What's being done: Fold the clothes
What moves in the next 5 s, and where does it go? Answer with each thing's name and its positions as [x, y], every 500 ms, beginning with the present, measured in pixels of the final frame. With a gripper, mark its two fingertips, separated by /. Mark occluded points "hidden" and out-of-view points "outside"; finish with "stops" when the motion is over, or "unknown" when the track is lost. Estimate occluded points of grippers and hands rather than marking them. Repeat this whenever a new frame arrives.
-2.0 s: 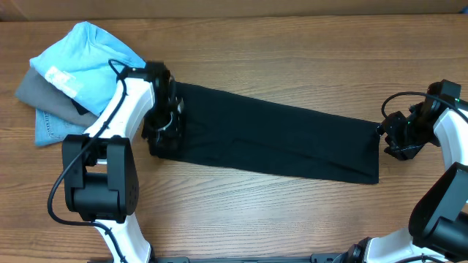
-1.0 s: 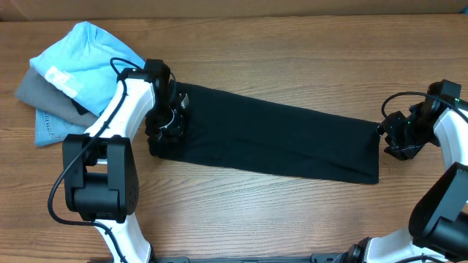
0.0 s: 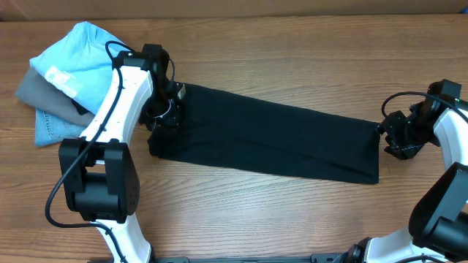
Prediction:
robot's left gripper: [166, 132]/[178, 132] [184, 129]/[192, 131] [218, 145]/[227, 153] [211, 151]/[218, 156] [215, 149]/[215, 149] [221, 145]/[221, 145] [230, 150]/[231, 150] [214, 140]/[225, 147] [172, 135]/[184, 135] [183, 151]/[187, 151] [180, 139]/[183, 139]

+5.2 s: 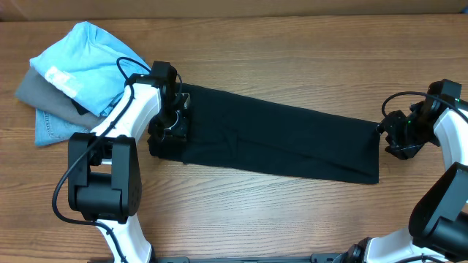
black garment: [259, 134] [259, 134] [259, 134] [259, 134] [264, 134] [276, 132] [270, 131] [263, 131] stops
robot's left gripper: [172, 138]/[187, 139] [186, 127]/[186, 127] [204, 128]/[208, 129] [198, 135]/[205, 136] [199, 136]/[203, 137] [199, 123]/[202, 124] [199, 112]/[203, 113] stops
robot's right gripper: [371, 134]/[385, 149] [372, 133]/[386, 149] [380, 143]/[396, 162] [367, 148]/[379, 162] [355, 160]/[355, 160] [390, 123]/[391, 123] [326, 112]/[327, 112] [295, 122]/[296, 123] [279, 113]/[289, 116] [293, 135]/[310, 141] [270, 147]/[282, 156]

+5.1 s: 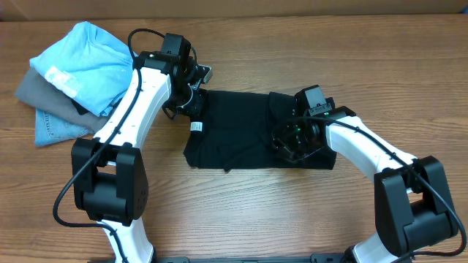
black garment: [263, 131] [263, 131] [259, 133] [253, 136] [250, 137] [250, 137] [250, 137] [250, 137] [250, 137] [249, 138] [247, 140]
robot's left gripper: [196, 111]/[202, 112] [196, 111]/[202, 112] [196, 111]/[202, 112] [196, 109]/[203, 111] [196, 109]/[204, 111] [223, 115]/[226, 116] [267, 127]/[267, 127] [251, 152]/[251, 152] [195, 125]/[202, 124] [172, 121]/[191, 118] [187, 128]/[203, 126]
robot's right gripper: [268, 147]/[277, 154] [276, 144]/[284, 152] [270, 149]/[270, 149] [261, 159]/[261, 159] [248, 155]/[254, 157] [299, 137]/[302, 140] [306, 175]/[309, 177] [307, 176]/[308, 177] [304, 174]/[307, 176] [302, 150]/[309, 155] [304, 149]/[312, 154]

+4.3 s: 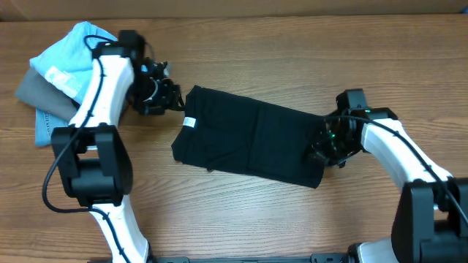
black garment: [250, 137] [248, 139] [246, 142] [244, 145] [209, 118] [225, 137] [228, 140] [228, 140] [228, 140] [230, 143] [231, 144]
robot's left gripper: [164, 113]/[183, 109] [182, 130]/[200, 128] [209, 131]/[216, 131] [195, 136]/[195, 136] [196, 93]/[196, 93] [237, 126]/[238, 127] [227, 137]/[239, 143] [212, 119]/[222, 122] [215, 120]/[216, 121] [245, 154]/[245, 154] [229, 111]/[230, 111]

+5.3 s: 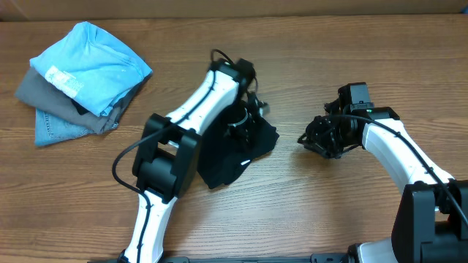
black garment: [232, 145] [227, 142] [222, 140] [231, 141] [241, 141] [247, 141] [249, 142] [251, 143] [214, 109] [167, 65] [105, 56]
robot's left gripper: [249, 148]/[249, 148] [205, 114]/[207, 114] [194, 109]/[195, 109] [201, 115]/[202, 115] [232, 137]/[232, 137] [221, 139]/[221, 139] [209, 109]/[227, 111] [231, 127]/[245, 130] [241, 135]/[242, 136] [171, 54]/[172, 53] [83, 55]/[84, 54]
robot's right gripper: [298, 141]/[304, 145] [252, 139]/[258, 141] [216, 169]/[220, 170] [239, 164]/[240, 165] [247, 169]/[248, 170] [252, 172]/[253, 173] [253, 172]/[254, 172] [253, 171]/[254, 171] [256, 172]/[257, 173] [260, 147]/[264, 149] [261, 147]/[266, 149]

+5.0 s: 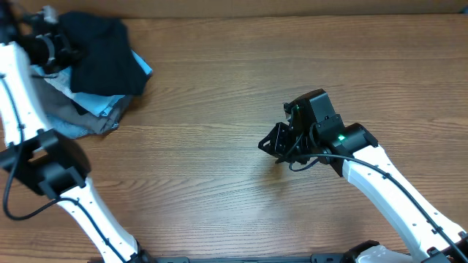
black garment: [105, 56] [81, 58] [81, 58] [81, 58] [80, 62] stops
robot's left gripper: [83, 55]/[84, 54] [42, 78]/[64, 56] outside/[10, 43] [43, 54]/[77, 41] [55, 91]/[83, 74] [35, 53]/[70, 39] [74, 50]/[128, 59] [65, 78]/[132, 90] [77, 70]/[140, 81] stops
robot's right gripper: [261, 147]/[266, 149] [263, 149]/[268, 151] [265, 149]/[270, 151] [268, 151]/[273, 153] [270, 157]/[275, 159] [270, 144]/[276, 146] [285, 99]/[315, 99] [337, 97]/[385, 95] [344, 96]/[393, 96] [341, 105]/[389, 105] [362, 99]/[412, 106]

